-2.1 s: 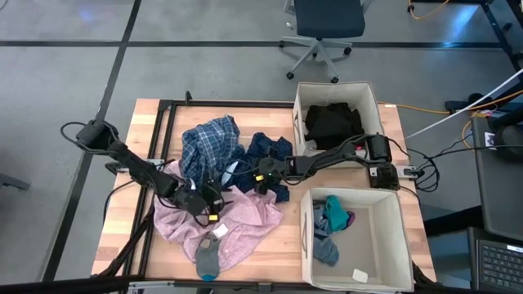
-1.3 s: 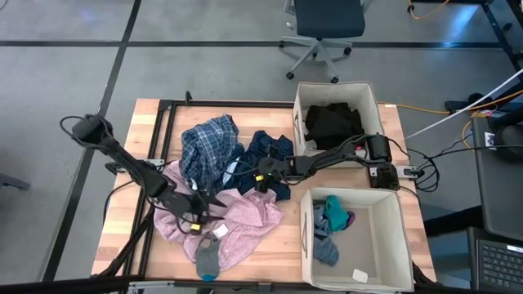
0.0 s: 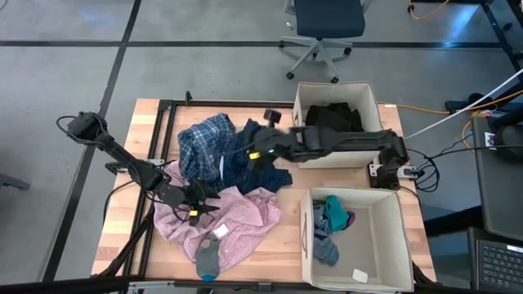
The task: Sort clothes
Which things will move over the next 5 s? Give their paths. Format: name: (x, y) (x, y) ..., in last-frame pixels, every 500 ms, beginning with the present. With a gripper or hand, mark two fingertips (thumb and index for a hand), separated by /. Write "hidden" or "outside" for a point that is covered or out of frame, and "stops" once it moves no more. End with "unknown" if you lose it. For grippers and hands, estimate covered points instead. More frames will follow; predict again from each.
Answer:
navy dotted shirt: (254, 162) (270, 147) (301, 138) (346, 142) (362, 165) (358, 178) (348, 190) (338, 202) (340, 208) (342, 215) (342, 220)
robot's left gripper: (220, 199)/(220, 208) (221, 196)/(221, 205) (222, 195)/(222, 204) (222, 193)/(223, 203) stops
robot's right gripper: (247, 133)/(248, 131) (279, 101)/(280, 99) (330, 91)/(332, 89) (390, 99)/(392, 97) (409, 140)/(410, 137) (393, 220)/(393, 217) (341, 221)/(341, 219) (337, 218)/(341, 213) (349, 234)/(358, 223) (317, 177)/(327, 168) (324, 186)/(332, 176)

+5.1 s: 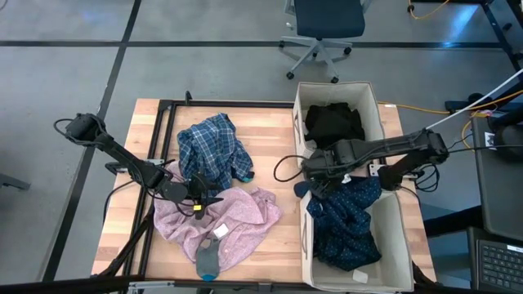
navy dotted shirt: (342, 220) (341, 220) (341, 220) (340, 221) (340, 221) (335, 225) (347, 251) (346, 244) stops
robot's left gripper: (223, 190)/(224, 199) (223, 190)/(224, 199) (224, 190)/(224, 199) (224, 189)/(225, 198) (224, 188)/(225, 198) (225, 188)/(225, 197) (225, 186)/(226, 195) (225, 186)/(226, 196) (225, 187)/(226, 197) (225, 187)/(226, 196) (217, 154)/(221, 163)
robot's right gripper: (325, 186)/(334, 176) (327, 181)/(327, 180) (333, 203)/(333, 202) (324, 195)/(331, 183) (329, 191)/(332, 186) (338, 212)/(338, 211) (367, 240)/(368, 239) (368, 230)/(375, 223) (353, 233)/(362, 224) (308, 175)/(317, 164) (254, 173)/(257, 160)

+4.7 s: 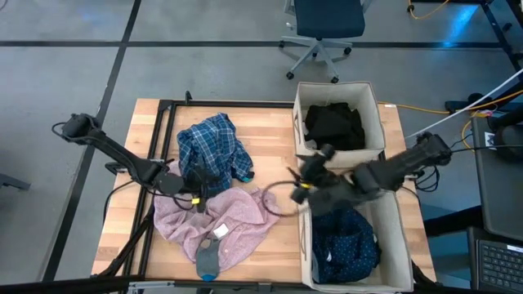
blue plaid shirt: (212, 154) (212, 154) (212, 154) (212, 154) (216, 156) (224, 158) (238, 165) (237, 164) (235, 163) (232, 164) (230, 166)
hand on the right: outside outside outside outside outside outside (80, 203)/(85, 209) (101, 113)/(105, 118) (168, 64)/(171, 70) (240, 47)/(242, 54) (267, 67)/(264, 75)
robot's left gripper: (225, 181)/(226, 190) (214, 152)/(218, 160) (215, 149)/(219, 158) (200, 154)/(208, 163) (210, 165)/(216, 173) (219, 172)/(219, 173) (226, 177)/(226, 178) (226, 177)/(226, 178) (225, 167)/(226, 168) (229, 172)/(229, 174) (230, 175)/(230, 177)
robot's right gripper: (290, 167)/(298, 156) (244, 170)/(247, 158) (242, 170)/(245, 160) (238, 169)/(241, 158) (237, 172)/(240, 161) (237, 173)/(240, 162) (231, 175)/(235, 161) (229, 177)/(234, 158) (232, 180)/(238, 159) (223, 177)/(228, 157) (220, 175)/(222, 162)

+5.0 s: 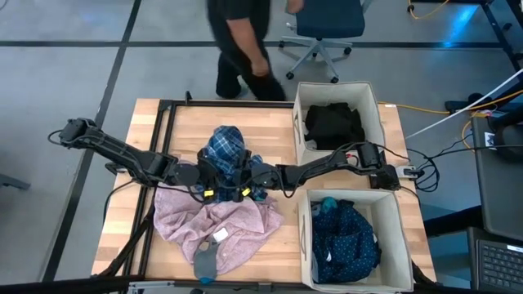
blue plaid shirt: (230, 166) (233, 163) (235, 160) (261, 145) (305, 124) (354, 130) (366, 169) (339, 204) (315, 224) (317, 220) (320, 220)
hand on the right: (267, 67)/(264, 75) (316, 70)/(313, 78) (364, 73)/(363, 81) (425, 82)/(426, 90) outside outside outside outside outside outside outside
robot's left gripper: (230, 175)/(230, 177) (229, 173)/(229, 178) (213, 165)/(214, 174) (215, 166)/(217, 174) (215, 166)/(217, 174) (215, 166)/(217, 174) (215, 166)/(217, 174) (215, 166)/(217, 174) (219, 171)/(222, 178) stops
robot's right gripper: (220, 175)/(222, 162) (222, 169)/(223, 165) (235, 156)/(236, 152) (271, 133)/(273, 128) (322, 114)/(326, 108) (382, 116)/(386, 111) (410, 189)/(410, 181) (381, 234)/(380, 227) (342, 233)/(343, 228) (353, 229)/(356, 226) (363, 241)/(373, 230)

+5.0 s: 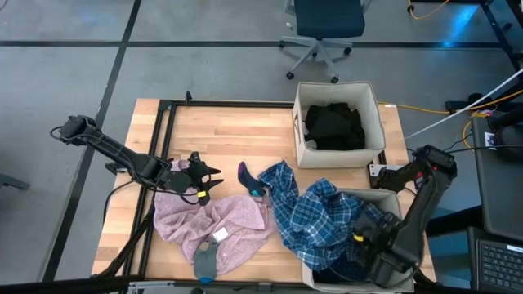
blue plaid shirt: (320, 220) (321, 220) (323, 220) (324, 220) (325, 220) (327, 220) (328, 216) (323, 218) (332, 221) (333, 223) (336, 224)
robot's right gripper: (363, 241)/(373, 230) (336, 240)/(343, 224) (285, 252)/(286, 233) (293, 250)/(293, 233) (298, 237)/(298, 235) (296, 232)/(296, 232) (305, 216)/(305, 216) (332, 235)/(332, 235) (364, 229)/(364, 229) (369, 236)/(375, 229) (348, 245)/(355, 232)

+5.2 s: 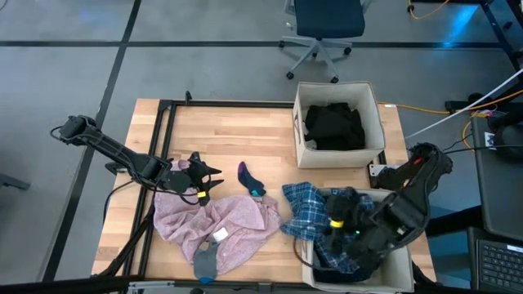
blue plaid shirt: (337, 225) (338, 225) (338, 225) (338, 225) (337, 225) (345, 229) (351, 232) stops
robot's right gripper: (317, 228)/(324, 214) (291, 240)/(291, 223) (310, 231)/(309, 216) (308, 222)/(308, 221) (322, 217)/(322, 217) (370, 220)/(370, 220) (373, 232)/(375, 230) (378, 248)/(390, 239) (353, 217)/(365, 209) (330, 217)/(341, 210) (336, 220)/(346, 213)

